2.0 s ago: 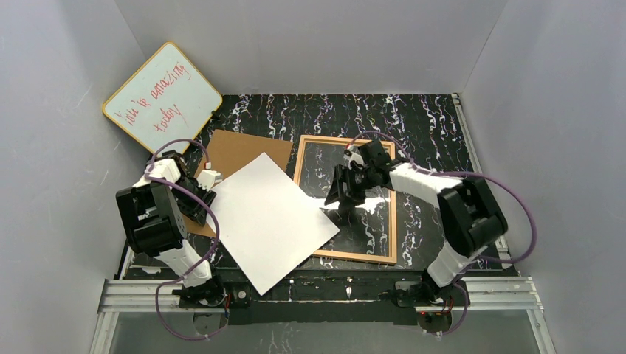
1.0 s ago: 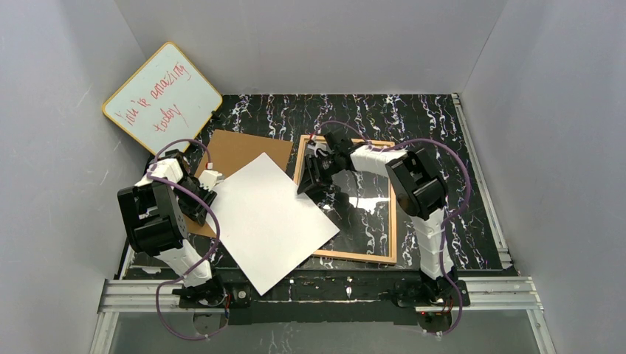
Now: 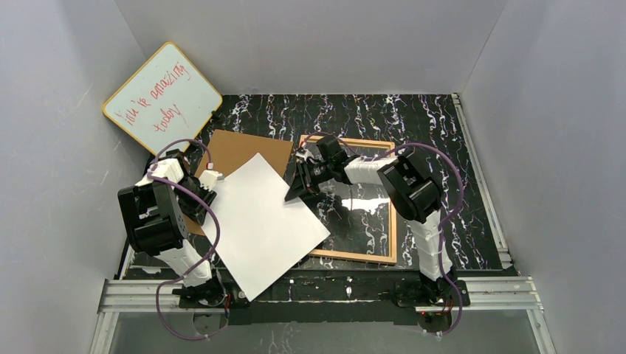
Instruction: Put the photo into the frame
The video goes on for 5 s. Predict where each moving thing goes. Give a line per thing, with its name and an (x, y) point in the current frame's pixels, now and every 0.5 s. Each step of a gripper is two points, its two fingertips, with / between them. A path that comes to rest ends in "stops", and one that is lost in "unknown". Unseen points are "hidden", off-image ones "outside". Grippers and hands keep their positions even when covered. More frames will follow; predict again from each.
white photo sheet: (257, 223) (281, 206) (310, 196) (336, 194) (339, 195) stops
robot's left gripper: (196, 220)/(203, 224) (189, 207)/(208, 216) (187, 187)/(210, 195) (188, 190)/(212, 197) (188, 192)/(212, 199) (189, 194)/(212, 201) (189, 195)/(212, 202) (183, 193)/(208, 200) (166, 177)/(184, 179) (169, 189)/(182, 191) (185, 188)/(196, 191)
robot's right gripper: (285, 199)/(288, 201) (296, 195)/(296, 195) (352, 190)/(352, 190) (369, 189)/(369, 189) (374, 191)/(374, 191) (370, 190)/(370, 190) (365, 186)/(380, 194) (380, 176)/(402, 187) (319, 172)/(343, 178) (260, 196)/(285, 196) (263, 194)/(288, 197)

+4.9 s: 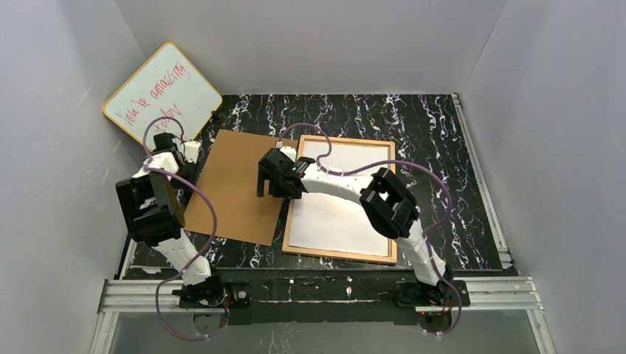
brown backing board: (242, 185) (243, 184) (244, 184) (251, 181) (267, 187) (273, 191) stops
robot's left gripper: (181, 188)/(193, 190) (187, 190)/(198, 193) (189, 190)/(198, 193) (199, 189)/(206, 193) (216, 192)/(222, 197) (218, 195)/(225, 199) stops
robot's right gripper: (263, 195)/(287, 197) (264, 192)/(288, 196) (262, 186)/(284, 193) (265, 174)/(285, 184) (293, 181)/(309, 194) (301, 186)/(319, 199) (305, 193)/(322, 203) (303, 197)/(316, 204) (303, 199)/(316, 206) (304, 201)/(314, 206) (304, 202)/(311, 207)

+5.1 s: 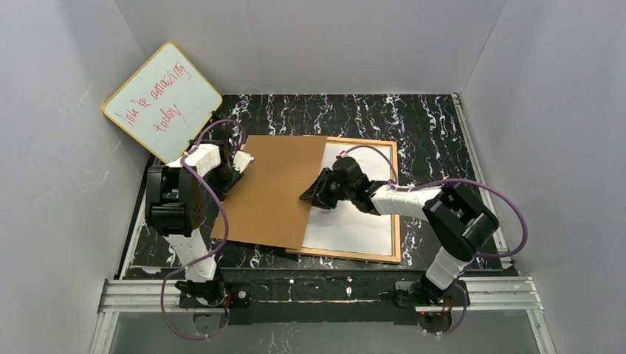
brown backing board: (272, 190) (267, 179) (270, 156) (268, 144) (259, 150) (254, 150) (277, 149) (286, 169) (283, 169) (278, 168) (273, 157)
robot's left gripper: (220, 196)/(225, 200) (220, 196)/(234, 206) (208, 144)/(228, 180) (225, 169)/(230, 206) (225, 166)/(227, 177) (224, 161)/(225, 164) (228, 153)/(228, 155) (233, 168)/(233, 170) (232, 168)/(233, 170) (230, 142)/(234, 160) (192, 67)/(227, 102)
robot's right gripper: (300, 197)/(306, 201) (293, 188)/(293, 188) (286, 158)/(286, 158) (289, 143)/(289, 143) (281, 152)/(281, 152) (279, 149)/(281, 156) (333, 159)/(346, 144) (323, 182)/(326, 156) (304, 184)/(305, 164) (298, 166)/(298, 166) (296, 155)/(296, 155)

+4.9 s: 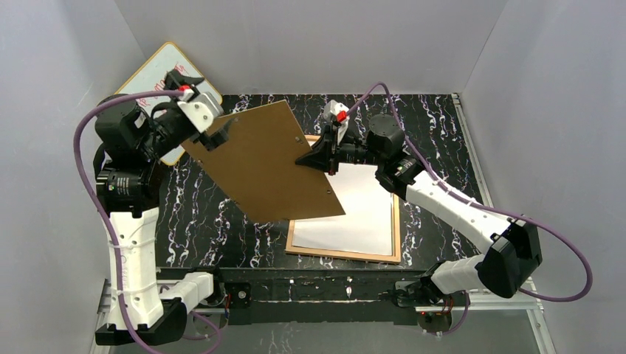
brown backing board: (266, 161) (301, 139) (345, 165) (355, 178) (356, 182) (354, 181) (348, 185) stops
robot's left gripper: (204, 77)/(233, 115) (165, 74)/(206, 92) (213, 150)/(238, 168) (249, 173)/(266, 189) (254, 170)/(271, 186) (253, 171)/(270, 188) (250, 176)/(267, 194) stops
robot's right gripper: (295, 159)/(295, 159) (334, 127)/(334, 127) (380, 148)/(380, 148) (391, 160)/(391, 160) (389, 160)/(389, 160) (384, 160)/(384, 160) (377, 163)/(377, 163) (377, 167)/(377, 167) (381, 169)/(381, 169) stops

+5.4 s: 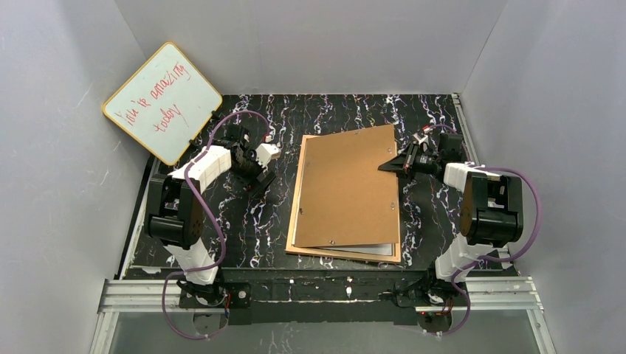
brown backing board: (348, 188) (348, 189) (341, 190) (332, 194) (326, 195) (323, 195) (320, 195) stops
wooden picture frame: (346, 198) (346, 198) (342, 198) (332, 198) (326, 198) (322, 198) stops
robot's left gripper: (248, 180)/(263, 197) (248, 179)/(263, 197) (248, 179)/(263, 197) (246, 181)/(262, 199) (246, 181)/(262, 198) (246, 182)/(262, 199) (245, 184)/(262, 201) (245, 185)/(262, 201) (243, 183)/(260, 199) (254, 200)/(263, 208) (264, 213)/(267, 214)
robot's right gripper: (379, 167)/(379, 167) (378, 169)/(378, 169) (372, 171)/(372, 171) (356, 171)/(359, 175) (353, 164)/(371, 176) (350, 166)/(368, 178) (341, 170)/(363, 179) (338, 175)/(364, 178) (333, 164)/(359, 164) (305, 176)/(319, 177) (283, 207)/(293, 205)

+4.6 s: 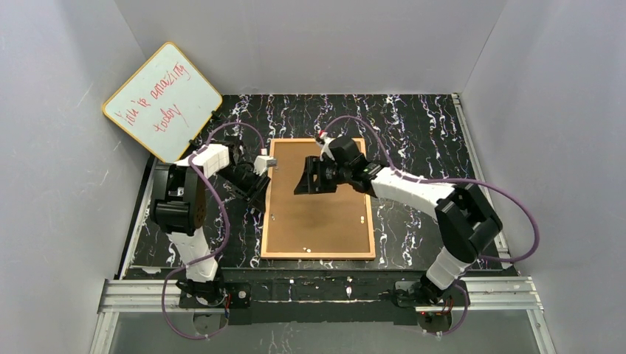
robot's left gripper: (259, 207)/(265, 211) (265, 213)/(266, 214) (264, 213)/(265, 213) (264, 213)/(265, 213) (264, 213)/(265, 213) (264, 213)/(265, 213) (264, 213)/(265, 213) (263, 206)/(264, 206) (264, 184)/(269, 184) (271, 184)/(273, 183) (275, 187)/(277, 186)
robot's right gripper: (295, 191)/(309, 191) (281, 212)/(290, 210) (270, 215)/(277, 213) (268, 215)/(274, 214) (269, 216)/(272, 215) (269, 216)/(271, 216) (269, 217)/(270, 216) (267, 212)/(272, 211) (288, 163)/(295, 164) (284, 165)/(291, 167) (283, 171)/(289, 173)

